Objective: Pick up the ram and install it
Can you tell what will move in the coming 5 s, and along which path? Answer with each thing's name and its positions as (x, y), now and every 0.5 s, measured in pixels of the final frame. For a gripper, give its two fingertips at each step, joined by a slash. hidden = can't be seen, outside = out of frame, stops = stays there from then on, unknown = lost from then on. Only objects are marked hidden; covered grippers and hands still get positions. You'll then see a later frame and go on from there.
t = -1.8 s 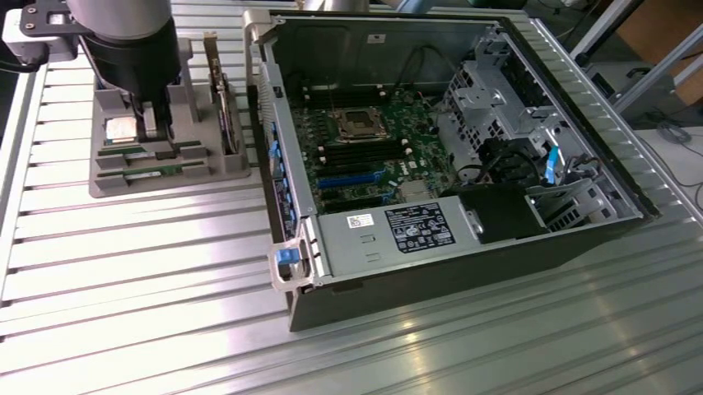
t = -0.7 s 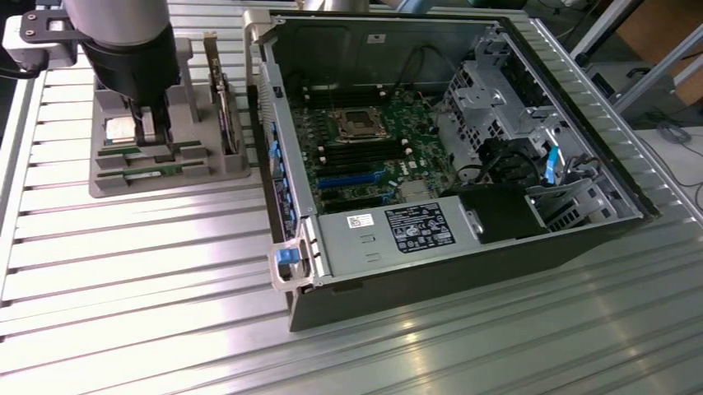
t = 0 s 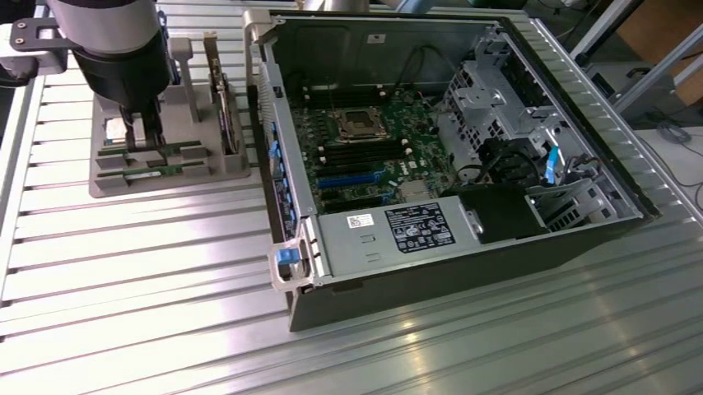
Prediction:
black robot gripper: (156, 166)/(153, 149) (154, 166)/(151, 149) (153, 166)/(149, 149) (153, 169)/(150, 152) (154, 171)/(151, 156) (155, 173)/(152, 159) stops

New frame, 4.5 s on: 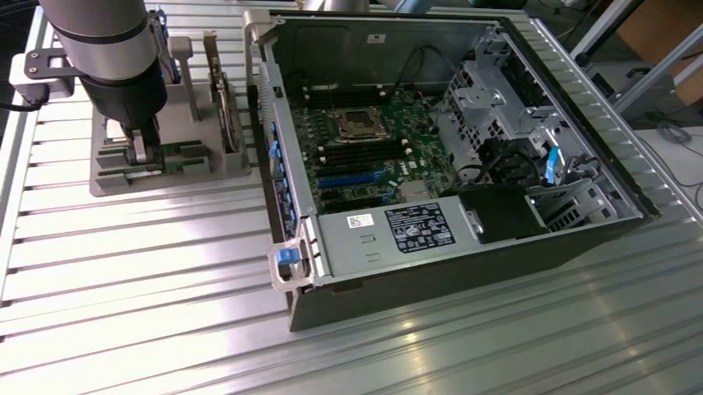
green RAM stick: (152, 169) (152, 168) (151, 166) (150, 163) (149, 161) (148, 158) (147, 156) (146, 154) stops
black robot gripper: (154, 169)/(153, 166) (153, 168)/(152, 164) (152, 166)/(151, 162) (151, 163)/(150, 160) (150, 161)/(149, 157) (149, 158)/(148, 155) (148, 156)/(147, 152) (147, 154)/(146, 151) (147, 152)/(145, 149) stops

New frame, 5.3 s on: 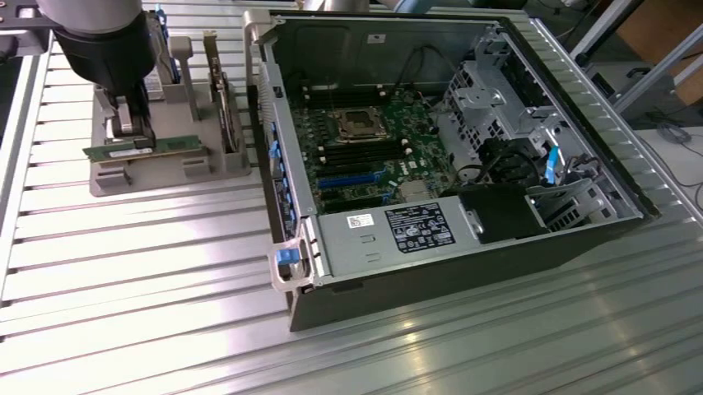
green RAM stick: (142, 148) (141, 147) (140, 145) (139, 144) (138, 142) (137, 140) (137, 138) (136, 137) (135, 135) stops
black robot gripper: (144, 147)/(143, 144) (143, 146)/(142, 143) (142, 144)/(141, 141) (142, 143)/(141, 139) (141, 141)/(140, 137) (140, 139)/(139, 135) (139, 137)/(138, 134) (139, 135)/(138, 132) (138, 134)/(137, 130) (137, 132)/(136, 128) (136, 128)/(135, 125)

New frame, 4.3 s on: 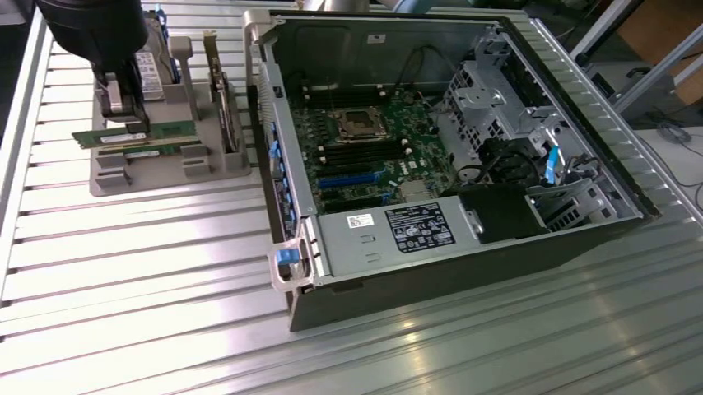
green RAM stick: (135, 134) (134, 131) (132, 128) (131, 126) (129, 123) (128, 122) (128, 120) (127, 118) (126, 116) stops
black robot gripper: (137, 133)/(136, 129) (136, 130)/(135, 126) (135, 127)/(134, 123) (134, 124)/(133, 120) (133, 121)/(131, 118) (132, 119)/(131, 116) (131, 118)/(130, 114) (130, 116)/(129, 113) (129, 114)/(128, 111) stops

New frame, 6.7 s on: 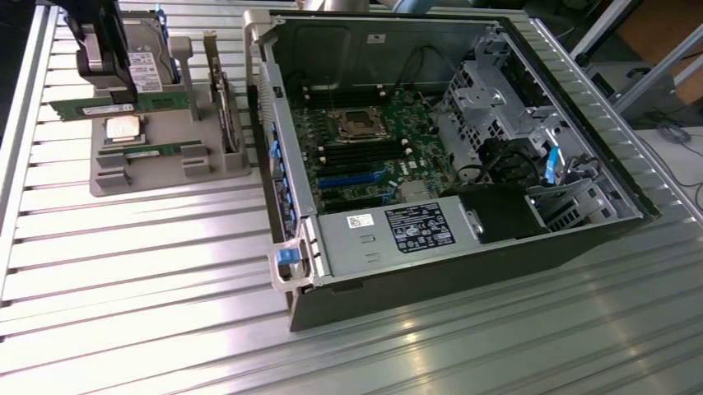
green RAM stick: (121, 105) (119, 103) (118, 100) (116, 96) (114, 92) (112, 88) (110, 85) (109, 83) (108, 80) stops
black robot gripper: (124, 103)/(123, 100) (123, 100)/(122, 97) (121, 97)/(120, 93) (120, 93)/(119, 90) (118, 89)/(117, 86) (116, 85)/(115, 82) (115, 82)/(114, 79) (114, 79)/(113, 76) (113, 77)/(112, 74) stops

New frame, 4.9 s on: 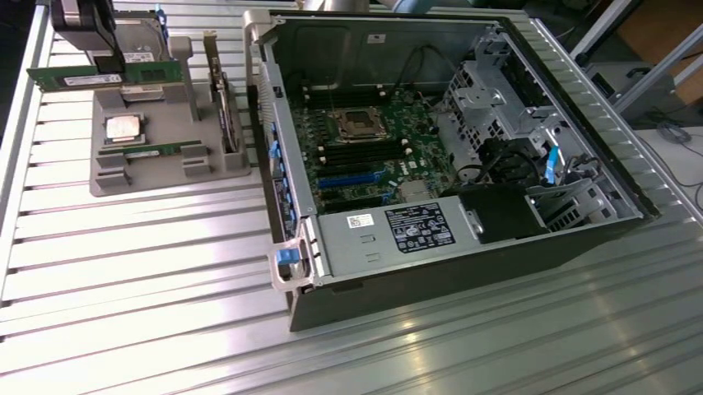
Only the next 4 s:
green RAM stick: (105, 76) (105, 75) (104, 72) (102, 70) (101, 68) (99, 66) (99, 64) (98, 63) (96, 58)
black robot gripper: (111, 72)/(110, 69) (111, 71)/(110, 68) (109, 69)/(108, 66) (108, 67)/(107, 64) (107, 65)/(105, 61) (106, 62)/(105, 59) (105, 60)/(104, 57) (104, 58)/(103, 55) (102, 55)/(101, 52)

